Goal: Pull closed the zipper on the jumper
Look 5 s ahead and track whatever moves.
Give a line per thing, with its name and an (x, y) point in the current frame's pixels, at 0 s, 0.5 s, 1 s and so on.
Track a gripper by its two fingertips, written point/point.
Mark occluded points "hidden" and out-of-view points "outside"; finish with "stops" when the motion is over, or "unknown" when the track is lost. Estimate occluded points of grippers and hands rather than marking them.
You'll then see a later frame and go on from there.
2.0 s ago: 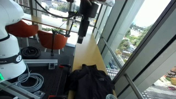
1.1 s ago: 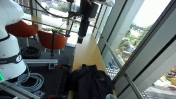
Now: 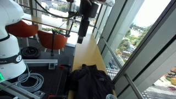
gripper: (80, 43)/(80, 36) (80, 43)/(80, 37) (80, 46)/(80, 39) (84, 59)/(84, 51) (91, 72)/(89, 62) (96, 78)/(93, 68) (96, 87)/(94, 76) (97, 97)/(94, 85) outside/(95, 89) outside/(93, 91) outside/(94, 91)

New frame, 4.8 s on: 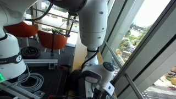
gripper: outside/(93, 91) outside/(94, 92) outside/(95, 95) (95, 98)/(95, 97) (95, 97)/(95, 96) (94, 90)/(94, 89) (94, 82)/(94, 81) (92, 76)/(92, 76) (91, 72)/(91, 71) (90, 67)/(90, 66) (90, 63)/(89, 63)

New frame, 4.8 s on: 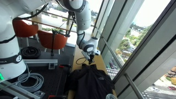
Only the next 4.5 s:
gripper: (90, 64)/(90, 64) (89, 63)/(89, 62) (89, 63)/(87, 60) (88, 66)/(85, 60) (86, 69)/(84, 62) (86, 70)/(83, 62) (90, 68)/(87, 60) (96, 65)/(92, 57) (95, 66)/(91, 58) (95, 67)/(90, 58)

